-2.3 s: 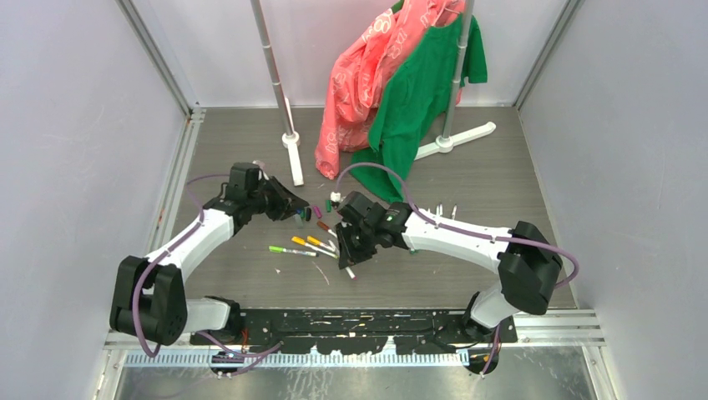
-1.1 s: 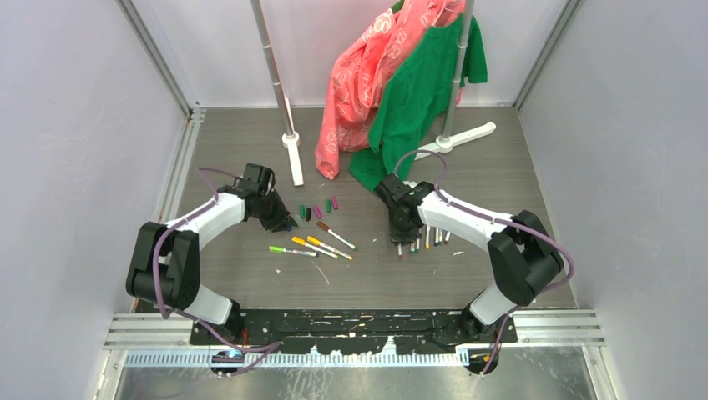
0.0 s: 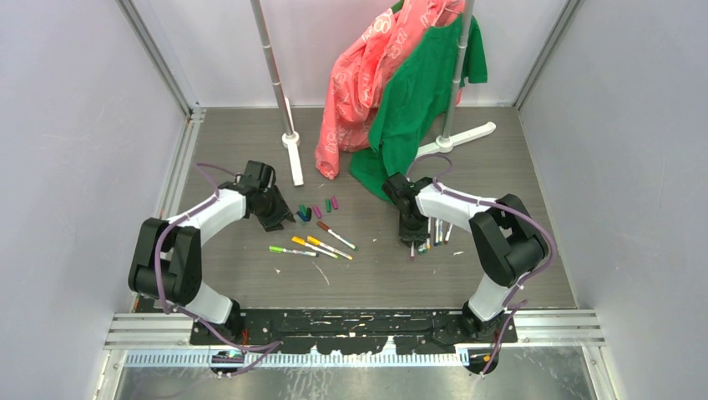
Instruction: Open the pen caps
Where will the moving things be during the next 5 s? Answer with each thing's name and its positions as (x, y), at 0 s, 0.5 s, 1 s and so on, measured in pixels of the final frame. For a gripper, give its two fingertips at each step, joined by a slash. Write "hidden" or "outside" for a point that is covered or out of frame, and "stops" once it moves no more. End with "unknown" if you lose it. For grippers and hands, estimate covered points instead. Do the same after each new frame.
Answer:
robot's left gripper: (283, 226)/(293, 220) (279, 219)/(292, 211) (276, 221)/(293, 206) (274, 225)/(297, 207) (274, 228)/(296, 211) (271, 232)/(294, 215) (269, 232)/(292, 214) (269, 238)/(291, 218) (274, 240)/(293, 220) (281, 231)/(295, 213) (290, 226)/(302, 207)
robot's right gripper: (412, 245)/(417, 245) (415, 246)/(423, 246) (395, 234)/(404, 233) (363, 228)/(371, 225) (344, 235)/(353, 230) (343, 239)/(351, 233) (344, 243)/(353, 237) (348, 246)/(350, 245) (349, 250)/(351, 248) (350, 248)/(352, 246) (332, 249)/(334, 247)

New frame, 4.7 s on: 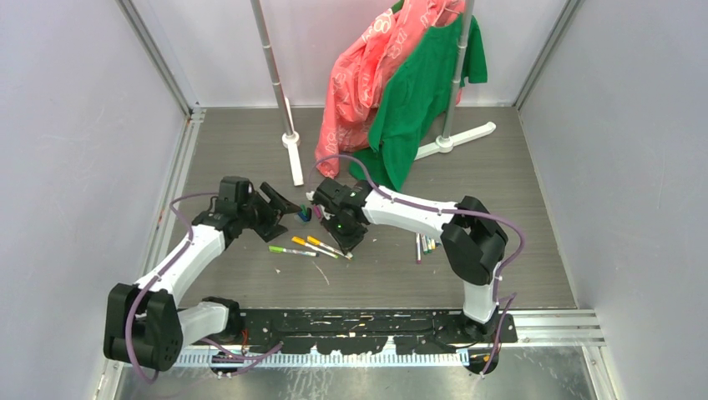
white pen with green end: (336, 242) (320, 241) (308, 240) (308, 239) (308, 239) (308, 239) (310, 239) (314, 238) (341, 242) (372, 240) (397, 233)
robot's left gripper: (287, 227)/(299, 208) (291, 225)/(302, 207) (294, 222)/(301, 211) (297, 219)/(299, 216) (298, 218)/(300, 215) (300, 216)/(301, 213) (300, 220)/(302, 217) (304, 219)/(305, 216) (294, 210)/(296, 208) (286, 229)/(288, 226) (287, 228)/(289, 226)
robot's right gripper: (345, 252)/(347, 250) (324, 250)/(326, 248) (312, 246)/(314, 244) (313, 247)/(315, 245) (311, 247)/(315, 244) (308, 244)/(312, 241) (311, 247)/(313, 245) (315, 247)/(317, 246) (342, 259)/(345, 257) (379, 243)/(382, 242) (398, 242)/(402, 241)

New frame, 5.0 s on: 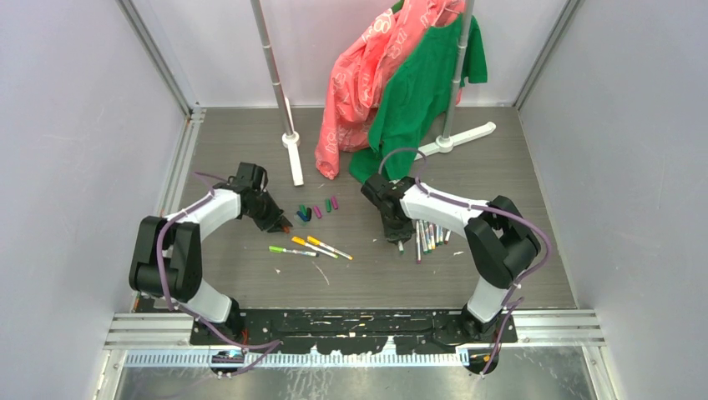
white pen with green end: (397, 233) (407, 236) (412, 240) stops
orange pen cap: (313, 240) (313, 240) (313, 240) (313, 240) (313, 240) (313, 240) (313, 240) (313, 240) (313, 240) (323, 233) (327, 230)
robot's left gripper: (287, 228)/(289, 226) (289, 228)/(293, 226) (289, 226)/(298, 219) (286, 224)/(297, 215) (279, 220)/(294, 207) (276, 224)/(291, 211) (276, 226)/(291, 212) (275, 227)/(290, 212) (274, 227)/(289, 213) (273, 232)/(287, 217) (277, 234)/(291, 218)
robot's right gripper: (399, 242)/(402, 241) (407, 244)/(412, 243) (411, 244)/(418, 243) (404, 233)/(412, 232) (358, 240)/(367, 236) (343, 247)/(351, 242) (339, 254)/(347, 248) (339, 257)/(346, 252) (343, 259)/(350, 254) (347, 257)/(349, 255) (349, 257)/(351, 256)

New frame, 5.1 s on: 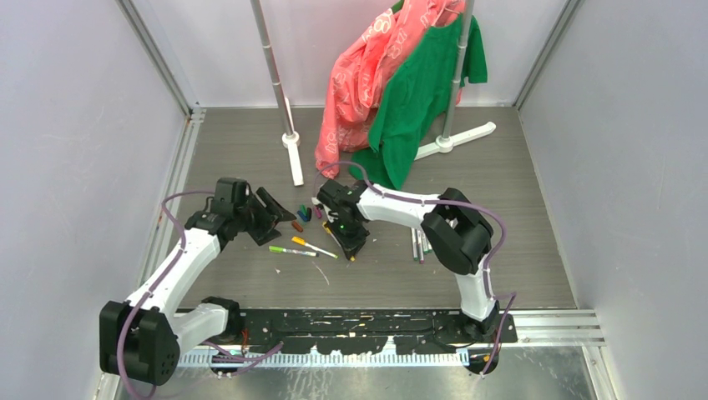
white pen with orange end: (341, 245) (334, 244) (321, 246) stops
orange pen cap: (327, 230) (319, 225) (308, 228) (305, 228) stops
robot's left gripper: (281, 232)/(294, 217) (292, 229)/(305, 215) (297, 230)/(309, 216) (297, 230)/(306, 219) (300, 228)/(305, 223) stops
robot's right gripper: (349, 257)/(351, 255) (343, 257)/(345, 256) (331, 258)/(333, 257) (325, 258)/(327, 256) (322, 257)/(324, 256) (321, 256)/(322, 255) (316, 254)/(320, 252) stops

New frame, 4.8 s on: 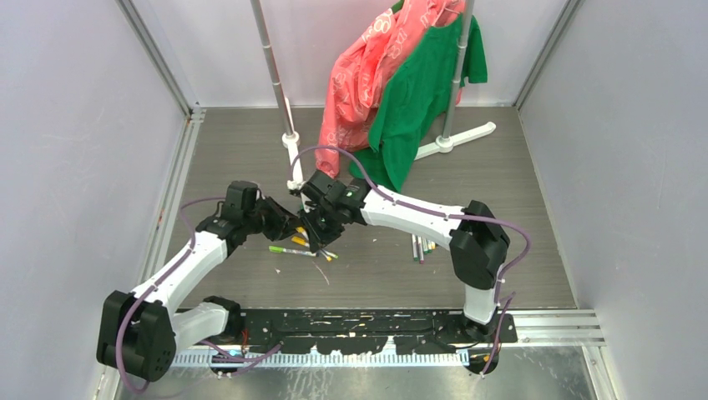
white pen with orange end: (316, 246) (316, 243) (316, 239) (319, 238) (343, 251) (369, 241) (389, 235) (404, 236) (413, 244) stops
orange pen cap: (301, 231) (300, 229) (299, 226) (294, 220) (277, 209) (273, 218) (277, 224) (282, 226) (289, 221) stops
robot's left gripper: (302, 225)/(304, 222) (301, 223)/(303, 220) (302, 221)/(302, 218) (301, 220)/(302, 217) (276, 202)/(276, 199) (273, 214)/(275, 211) (281, 226)/(283, 224) (282, 226)/(285, 224) (286, 222)/(292, 218) (280, 223)/(291, 215) (271, 219)/(286, 209)
robot's right gripper: (314, 250)/(316, 248) (315, 246)/(317, 245) (315, 242)/(318, 240) (315, 241)/(317, 239) (348, 265)/(350, 263) (369, 250)/(372, 248) (398, 240)/(401, 239) (406, 243)/(410, 242) (408, 244)/(418, 242) (400, 228)/(411, 227) (354, 237)/(364, 231)

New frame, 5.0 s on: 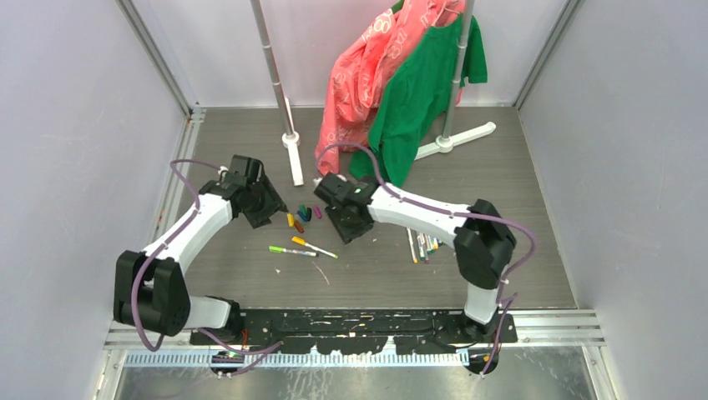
white pen with yellow-orange cap: (314, 248) (314, 248) (314, 248) (314, 248) (317, 246) (319, 245) (319, 248) (311, 244) (301, 244) (294, 244) (292, 245)
robot's left gripper: (271, 220)/(285, 210) (266, 228)/(283, 215) (263, 231)/(280, 216) (258, 237)/(275, 221) (257, 242)/(273, 225) (261, 243)/(276, 225) (267, 244)/(281, 225) (273, 241)/(285, 222) (275, 238)/(286, 221) (278, 234)/(286, 221) (281, 230)/(284, 226)
robot's right gripper: (350, 239)/(359, 233) (336, 251)/(344, 244) (329, 255)/(337, 248) (325, 257)/(332, 250) (326, 253)/(329, 251) (326, 253)/(329, 251) (327, 258)/(329, 256) (319, 255)/(322, 253) (307, 251)/(310, 249) (301, 254)/(303, 252) (300, 256)/(302, 254)

